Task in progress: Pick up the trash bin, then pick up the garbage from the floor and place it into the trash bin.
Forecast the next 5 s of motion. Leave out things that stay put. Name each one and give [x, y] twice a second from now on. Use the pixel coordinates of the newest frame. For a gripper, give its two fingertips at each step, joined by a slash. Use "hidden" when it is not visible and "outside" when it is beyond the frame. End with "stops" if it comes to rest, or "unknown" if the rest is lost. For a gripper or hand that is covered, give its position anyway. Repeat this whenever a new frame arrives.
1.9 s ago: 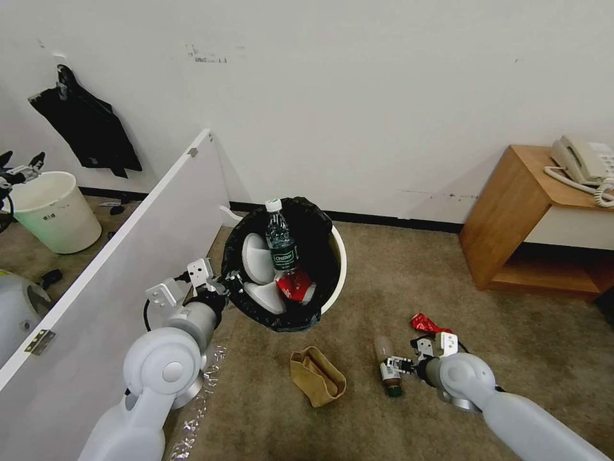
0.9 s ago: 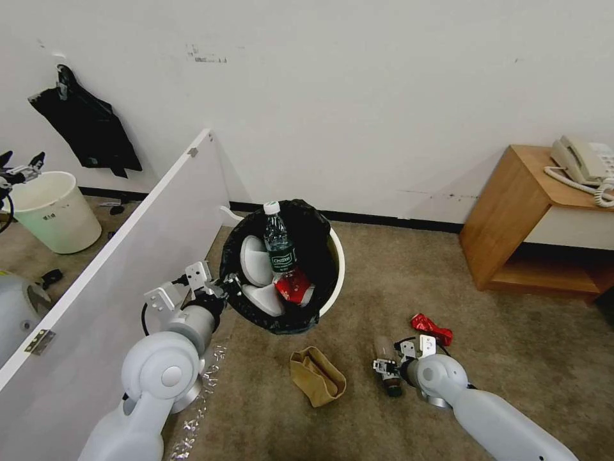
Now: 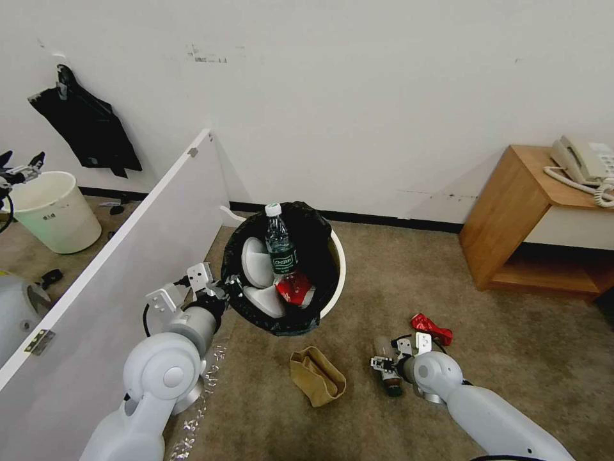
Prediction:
white trash bin with black liner: [283, 269] [283, 268] [284, 271] [286, 276] [287, 281] [291, 287] [297, 293] [306, 296] [326, 297] [349, 293] [373, 282]
clear bottle with green cap: [388, 367] [389, 366] [398, 361] [412, 355] [426, 348] [439, 315] [451, 263] [454, 205] [449, 155] [438, 128] [418, 128]
water bottle with white cap: [281, 247] [280, 247] [281, 250] [283, 254] [285, 258] [289, 264] [295, 270] [304, 274] [324, 275] [346, 271] [369, 258]
robot's left gripper: [240, 271]/[240, 271] [240, 271]/[240, 271] [240, 272]/[241, 272] [245, 276]/[246, 276] [243, 279]/[243, 279] [248, 289]/[248, 289] [254, 294]/[255, 294] [264, 297]/[264, 296] [279, 298]/[280, 297] [305, 290]/[305, 290] [326, 280]/[327, 280]
robot's right gripper: [400, 367]/[371, 361] [394, 366]/[378, 363] [391, 366]/[380, 363] [392, 367]/[384, 365] [417, 354]/[408, 352] [461, 310]/[451, 309] [459, 251]/[448, 251] [452, 196]/[440, 199] [448, 140]/[434, 145] [443, 111]/[428, 119] [419, 115]/[404, 125]

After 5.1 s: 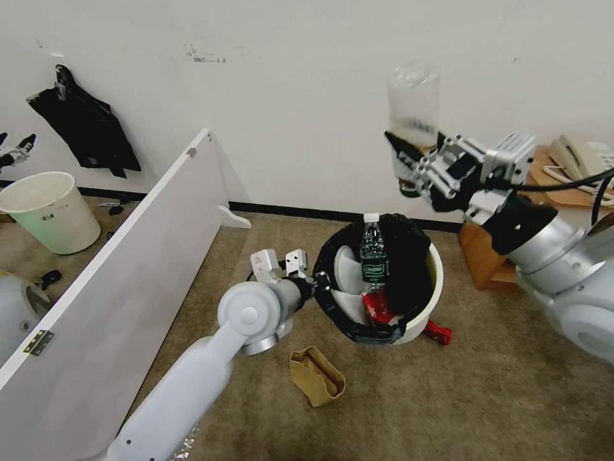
white trash bin with black liner: [378, 279] [379, 267] [381, 254] [381, 249] [376, 251] [358, 255] [361, 254] [368, 247] [366, 247] [359, 251] [343, 262]
clear bottle with green cap: [414, 128] [398, 166] [382, 205] [381, 211] [382, 211] [384, 208] [383, 211] [374, 229] [366, 256] [356, 276] [341, 287]
water bottle with white cap: [373, 255] [375, 244] [376, 233] [375, 229] [370, 230] [353, 228] [356, 228] [363, 223] [369, 250] [366, 269] [349, 278]
robot's left gripper: [330, 278]/[330, 278] [340, 266]/[341, 266] [337, 257]/[337, 256] [336, 253]/[336, 253] [331, 256]/[331, 256] [316, 257]/[316, 256] [318, 256]/[319, 256] [325, 254]/[325, 254] [323, 254]/[324, 254] [320, 256]/[321, 255] [296, 272]/[296, 272]
robot's right gripper: [411, 123]/[396, 134] [382, 174]/[370, 185] [375, 198]/[364, 208] [374, 205]/[364, 215] [381, 200]/[361, 218] [384, 198]/[364, 217] [382, 201]/[363, 219] [382, 201]/[358, 227] [393, 195]/[355, 236] [395, 191]/[357, 231] [420, 161]/[376, 197]

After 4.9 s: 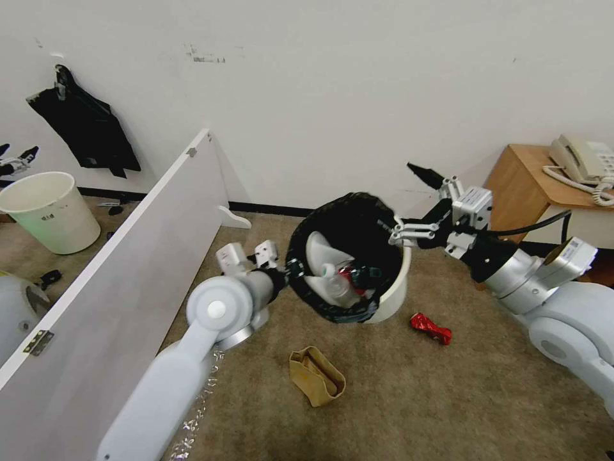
white trash bin with black liner: [348, 258] [323, 277] [305, 284] [291, 286] [285, 278] [280, 270] [284, 262] [289, 250] [291, 242] [288, 241] [283, 242]
clear bottle with green cap: [345, 283] [321, 302] [305, 310] [292, 313] [286, 304] [282, 296] [284, 289] [288, 277] [290, 269] [287, 269] [283, 269]
water bottle with white cap: [354, 275] [328, 291] [311, 298] [297, 299] [290, 290] [286, 281] [289, 274] [294, 262] [296, 253] [293, 253] [289, 253]
black plastic bag: [86, 127] [86, 127] [86, 127] [86, 127] [86, 127] [86, 127] [86, 127] [86, 127] [85, 126] [80, 124] [74, 123]
robot's left gripper: [301, 268]/[302, 267] [277, 286]/[278, 285] [258, 287]/[258, 287] [246, 291]/[246, 290] [235, 279]/[236, 279] [238, 273]/[238, 273] [240, 267]/[241, 267] [243, 260]/[244, 259] [250, 243]/[251, 242] [247, 241]/[248, 241] [240, 243]/[241, 243]
robot's right gripper: [415, 165]/[372, 201] [428, 161]/[383, 191] [421, 187]/[381, 210] [414, 204]/[375, 225] [392, 235]/[358, 254] [385, 256]/[353, 275] [374, 278]/[346, 300] [358, 303]/[331, 323] [337, 331]/[310, 341] [333, 358]/[305, 362] [339, 369]/[310, 374]

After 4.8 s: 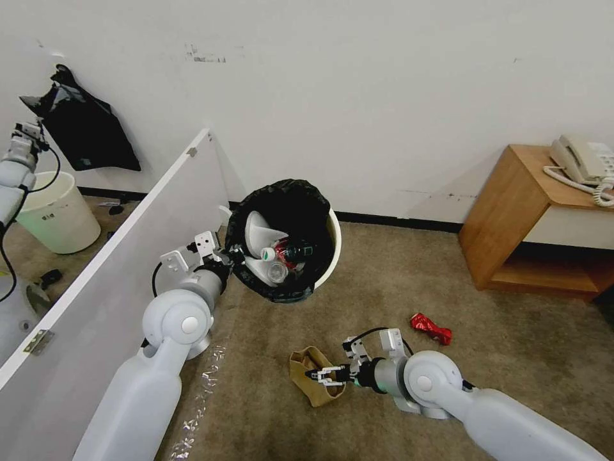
white trash bin with black liner: [283, 241] [283, 244] [285, 247] [283, 247] [283, 248] [283, 248] [285, 249] [286, 251] [288, 255] [290, 261] [291, 265]
clear bottle with green cap: [283, 268] [283, 271] [285, 275] [283, 276] [283, 276] [282, 277] [284, 277] [286, 279] [288, 283] [289, 288] [290, 292]
brown paper bag: [318, 376] [318, 376] [318, 376] [319, 370] [324, 364] [322, 366] [322, 368] [325, 368] [335, 360] [349, 344] [363, 325]
water bottle with white cap: [289, 253] [289, 255] [291, 257] [289, 259] [289, 260] [288, 260] [290, 261] [292, 263] [293, 267] [295, 272] [297, 276]
black plastic bag: [77, 123] [70, 123] [63, 124] [62, 126] [63, 129] stops
robot's left gripper: [241, 242]/[242, 242] [241, 245]/[241, 244] [243, 247]/[243, 247] [240, 247]/[241, 247] [240, 248]/[241, 248] [240, 248]/[241, 248] [242, 249]/[242, 249] [244, 251]/[245, 251] [246, 256]/[247, 255] [248, 261]/[248, 261] [251, 266]/[251, 266]
robot's right gripper: [336, 368]/[308, 373] [346, 367]/[318, 371] [347, 369]/[319, 371] [343, 375]/[315, 377] [344, 373]/[316, 374] [334, 368]/[315, 369] [328, 368]/[325, 368] [331, 373]/[330, 373] [338, 360]/[338, 360] [356, 344]/[356, 344] [369, 324]/[369, 324]

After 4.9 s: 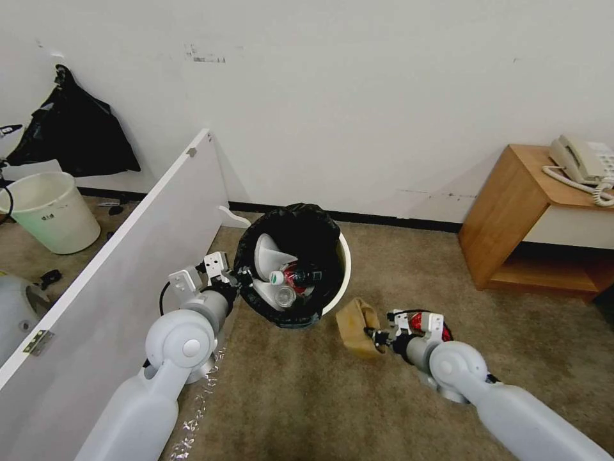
white trash bin with black liner: [292, 265] [289, 264] [287, 264] [287, 265] [289, 271] [295, 276] [309, 281] [320, 276] [331, 272] [337, 275] [339, 275]
clear bottle with green cap: [291, 292] [289, 291] [287, 290] [286, 291] [287, 296] [292, 300] [304, 304] [315, 300] [324, 299] [328, 303] [329, 303]
brown paper bag: [361, 328] [371, 312] [382, 295] [387, 272] [383, 240] [370, 218] [341, 212] [324, 226] [319, 239] [328, 243] [335, 250]
water bottle with white cap: [297, 277] [295, 276] [293, 275] [292, 277] [293, 283] [299, 289] [312, 292] [323, 289] [333, 288] [336, 290] [338, 290]
black plastic bag: [67, 129] [66, 129] [66, 129] [65, 128] [64, 127] [63, 125] [62, 124] [61, 124] [59, 124] [54, 123] [35, 130]
robot's left gripper: [250, 264]/[251, 264] [252, 266]/[253, 266] [246, 262]/[247, 262] [244, 266]/[244, 266] [243, 269]/[244, 269] [254, 272]/[254, 272] [267, 272]/[268, 272] [278, 266]/[279, 266] [289, 263]/[290, 262] stops
robot's right gripper: [365, 331]/[365, 331] [386, 307]/[386, 307] [398, 302]/[398, 302] [397, 270]/[397, 270] [398, 240]/[398, 240] [387, 213]/[387, 213] [363, 210]/[363, 210] [343, 232]/[343, 232] [336, 245]/[336, 246] [345, 248]/[345, 248] [352, 254]/[351, 254]

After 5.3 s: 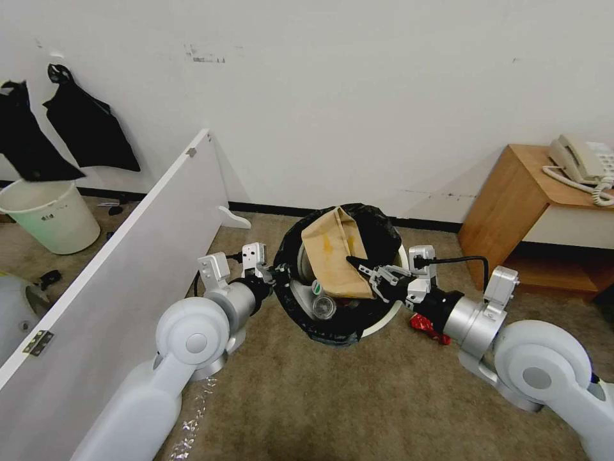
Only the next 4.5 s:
white trash bin with black liner: [341, 274] [342, 274] [341, 275] [340, 275] [337, 277] [330, 277] [327, 275] [332, 274] [325, 275] [311, 278]
clear bottle with green cap: [330, 303] [331, 302] [331, 303] [330, 304] [328, 306] [321, 306] [318, 305] [322, 304] [316, 307] [303, 310]
brown paper bag: [337, 254] [338, 255] [343, 266] [347, 276] [345, 279] [338, 279] [335, 278] [341, 278] [334, 279] [321, 283]
water bottle with white cap: [339, 289] [340, 288] [339, 290] [339, 292] [336, 294] [330, 293] [327, 292] [331, 291] [324, 293] [311, 296]
black plastic bag: [25, 137] [15, 163] [22, 169] [29, 175] [34, 178] [32, 181] [29, 185] [27, 191] [25, 194] [25, 199]
robot's left gripper: [294, 262]/[294, 262] [295, 261]/[296, 261] [295, 262]/[295, 262] [294, 263]/[295, 263] [292, 267]/[292, 267] [284, 267]/[285, 267] [279, 265]/[280, 265] [286, 260]/[286, 260] [278, 260]/[279, 260] [259, 264]/[259, 264]
robot's right gripper: [352, 259]/[352, 259] [353, 261]/[353, 261] [358, 253]/[346, 256] [370, 247]/[342, 254] [374, 220]/[344, 229] [405, 185]/[370, 199] [437, 169]/[392, 196] [473, 215]/[418, 253] [487, 220]/[429, 256] [516, 219]/[451, 252]

